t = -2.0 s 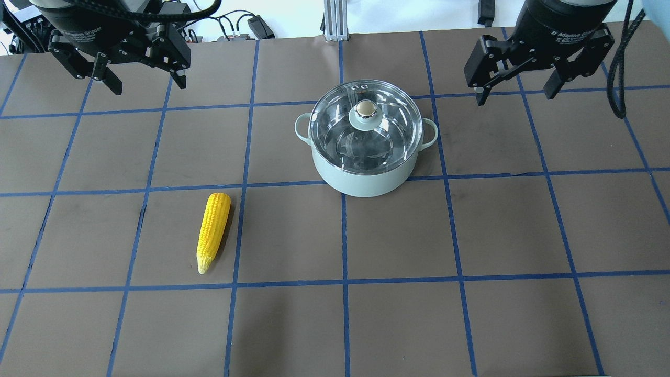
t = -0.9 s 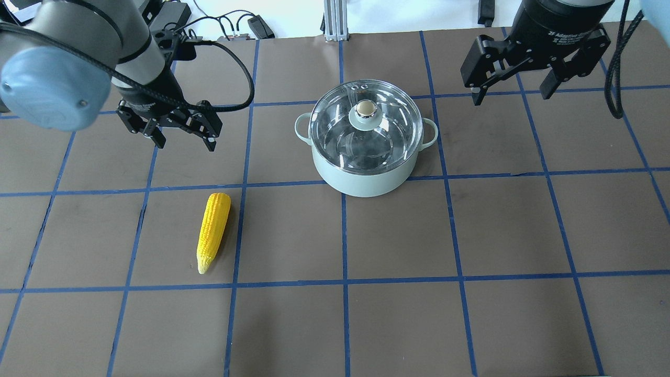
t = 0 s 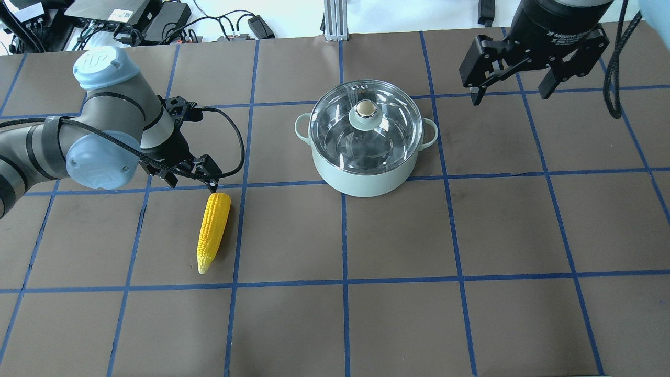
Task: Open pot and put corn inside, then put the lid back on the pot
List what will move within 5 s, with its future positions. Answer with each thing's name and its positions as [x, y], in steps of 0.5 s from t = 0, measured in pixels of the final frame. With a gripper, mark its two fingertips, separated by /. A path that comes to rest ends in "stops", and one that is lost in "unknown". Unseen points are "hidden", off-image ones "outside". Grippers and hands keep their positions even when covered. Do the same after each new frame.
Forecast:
yellow corn cob: [213, 231] [213, 231] [213, 231] [212, 232] [208, 234] [205, 241] [203, 251] [204, 245] [206, 216] [224, 155] [285, 124]
glass pot lid with knob: [366, 127] [366, 127] [366, 127] [366, 127] [366, 127] [366, 127] [366, 127] [367, 123] [378, 116] [429, 118] [451, 121]
robot's left gripper: [177, 184]/[214, 189] [189, 198]/[222, 203] [195, 208]/[228, 212] [197, 219]/[229, 223] [202, 223]/[220, 225] [203, 229]/[216, 229] [202, 238]/[215, 238] [202, 238]/[215, 237] [201, 193]/[215, 193] [214, 138]/[229, 137] [273, 91]/[288, 90]
robot's right gripper: [477, 99]/[539, 94] [475, 89]/[536, 83] [455, 75]/[513, 70] [356, 90]/[401, 88] [344, 104]/[384, 102] [345, 107]/[386, 105] [353, 109]/[379, 108] [356, 105]/[378, 104] [371, 87]/[398, 86] [419, 90]/[450, 91] [448, 94]/[479, 95]

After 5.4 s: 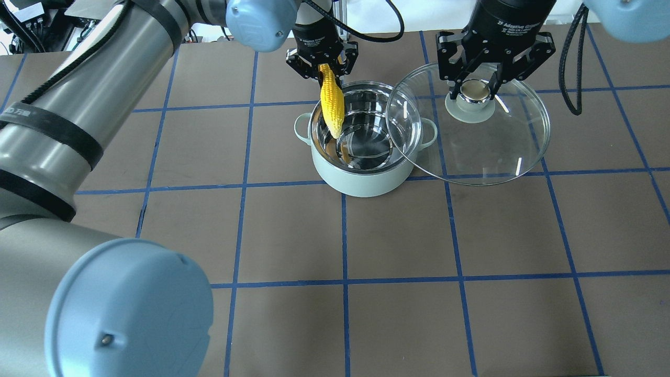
yellow corn cob: [332, 99] [348, 112] [359, 126] [362, 134] stops
glass pot lid with knob: [468, 124] [468, 124] [470, 124] [471, 125] [471, 125] [469, 123] [454, 108] [405, 107] [369, 118] [362, 123] [363, 124]
robot's left gripper: [323, 87]/[337, 85] [338, 98]/[352, 97] [352, 115]/[365, 114] [349, 116]/[374, 113] [345, 107]/[378, 104] [306, 84]/[345, 80] [205, 77]/[252, 72] [146, 89]/[201, 89] [140, 90]/[194, 92] [145, 99]/[198, 100] [148, 103]/[199, 105]
robot's right gripper: [455, 94]/[487, 95] [455, 95]/[487, 96] [457, 96]/[488, 96] [457, 96]/[489, 96] [457, 97]/[489, 97] [457, 96]/[489, 96] [449, 83]/[480, 83] [387, 83]/[412, 84] [352, 100]/[375, 101] [352, 107]/[374, 106] [354, 106]/[376, 106]

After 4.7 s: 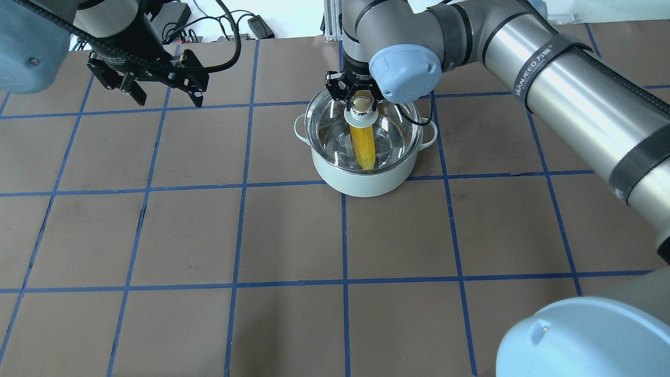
robot's right gripper: [352, 107]/[375, 107] [355, 106]/[377, 106] [356, 107]/[379, 106] [358, 108]/[380, 107] [358, 110]/[380, 109] [357, 112]/[379, 111] [358, 113]/[380, 111] [358, 115]/[380, 114] [358, 116]/[380, 115] [358, 117]/[381, 116] [353, 105]/[394, 102]

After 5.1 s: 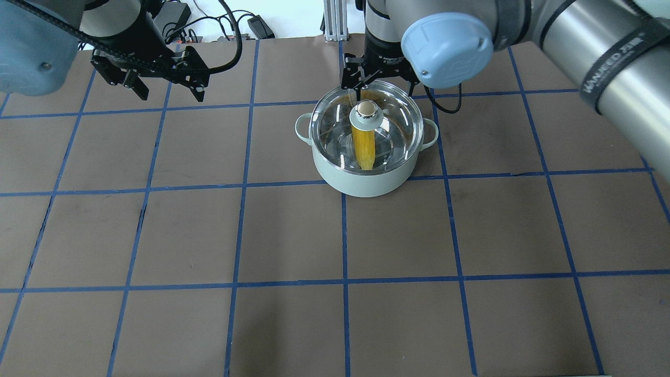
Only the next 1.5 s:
robot's right gripper: [360, 98]/[406, 93] [405, 91]/[461, 85] [470, 73]/[528, 69] [474, 73]/[532, 69]

